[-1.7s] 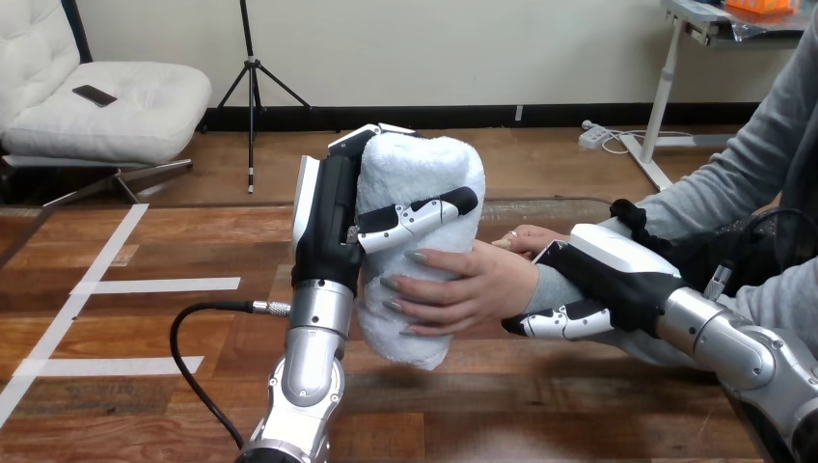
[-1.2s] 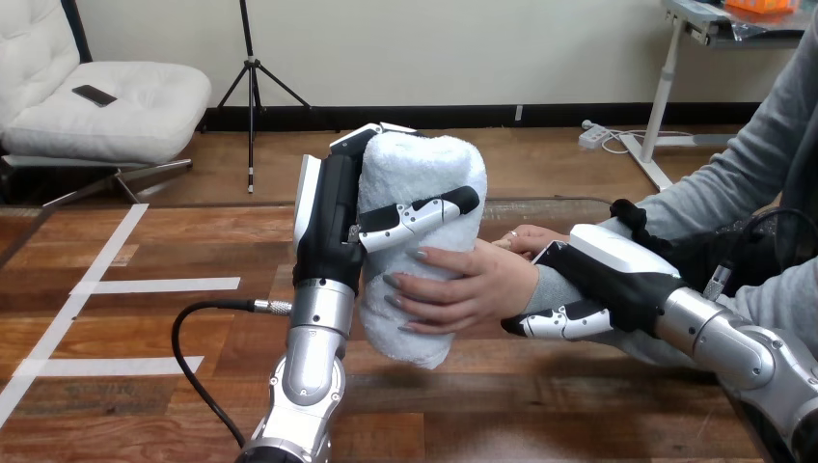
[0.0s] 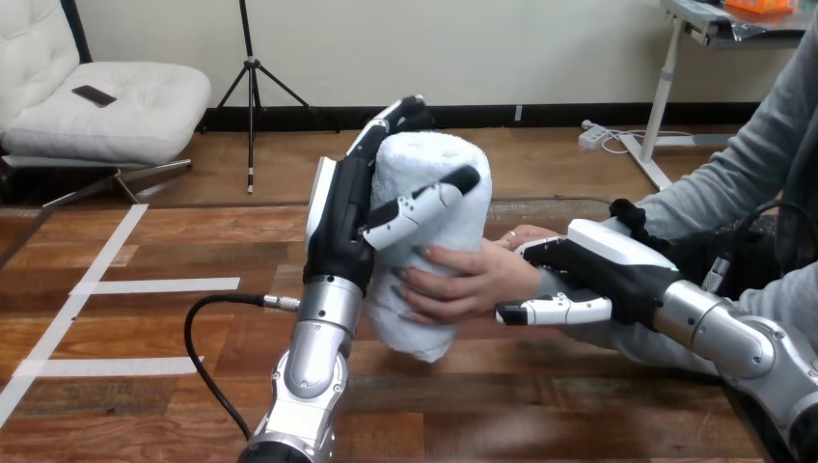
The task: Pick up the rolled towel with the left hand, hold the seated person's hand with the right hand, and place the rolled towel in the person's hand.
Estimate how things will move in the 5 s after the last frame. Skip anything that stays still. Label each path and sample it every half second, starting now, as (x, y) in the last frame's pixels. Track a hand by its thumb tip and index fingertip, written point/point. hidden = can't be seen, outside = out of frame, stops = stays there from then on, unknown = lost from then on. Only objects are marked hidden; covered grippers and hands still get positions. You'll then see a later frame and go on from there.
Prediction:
rolled white towel: (429, 244) (433, 247) (436, 252) (439, 251) (440, 248) (443, 249) (449, 251) (459, 257) (471, 262) (481, 259) (489, 258)
left robot hand: (474, 174)/(423, 101) (449, 152)/(416, 97) (428, 134)/(413, 90) (413, 129)/(404, 74) (399, 126)/(393, 56) (363, 147)/(362, 69) (312, 187)/(324, 110) (271, 231)/(295, 151) (265, 263)/(292, 190) (261, 280)/(292, 217) (237, 271)/(271, 200)
right robot hand: (498, 315)/(516, 253) (498, 311)/(513, 253) (499, 312)/(503, 251) (509, 292)/(502, 237) (522, 267)/(504, 219) (540, 256)/(514, 209) (554, 255)/(525, 207) (575, 247)/(532, 187) (587, 233)/(531, 155) (610, 231)/(532, 135) (635, 227)/(534, 115)
human hand on the left: (417, 251)/(394, 271) (417, 257)/(396, 276) (420, 263)/(399, 284) (422, 264)/(402, 284) (425, 263)/(405, 282) (427, 265)/(409, 284) (433, 264)/(416, 283) (443, 270)/(427, 288) (457, 274)/(439, 291) (466, 266)/(448, 283) (472, 263)/(454, 282)
human hand on the right: (498, 240)/(481, 252) (498, 240)/(482, 252) (498, 239)/(483, 252) (500, 238)/(485, 251) (503, 237)/(486, 250) (506, 236)/(489, 249) (510, 234)/(493, 247) (514, 235)/(498, 248) (520, 235)/(504, 249) (525, 237)/(508, 250) (528, 239)/(511, 251)

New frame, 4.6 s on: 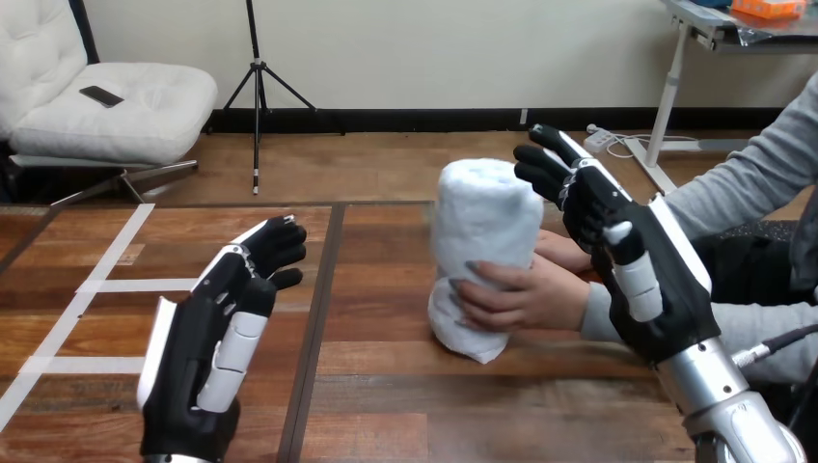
rolled white towel: (483, 258) (490, 258) (497, 257) (504, 258) stops
left robot hand: (261, 283)/(291, 221) (231, 267)/(266, 194) (213, 258)/(247, 169) (211, 257)/(238, 148) (205, 258)/(226, 141) (202, 258)/(219, 135) (198, 260)/(223, 132) (190, 268)/(226, 132) (179, 273)/(226, 131) stops
right robot hand: (615, 231)/(533, 132) (640, 226)/(534, 111) (653, 225)/(526, 98) (651, 231)/(506, 96) (652, 237)/(499, 106) (654, 238)/(494, 111) (658, 237)/(490, 111) (670, 232)/(495, 103) (684, 234)/(501, 96) (691, 231)/(507, 95) (700, 230)/(516, 93)
human hand on the left: (468, 263)/(450, 281) (473, 263)/(455, 282) (480, 264)/(462, 283) (488, 265)/(472, 283) stops

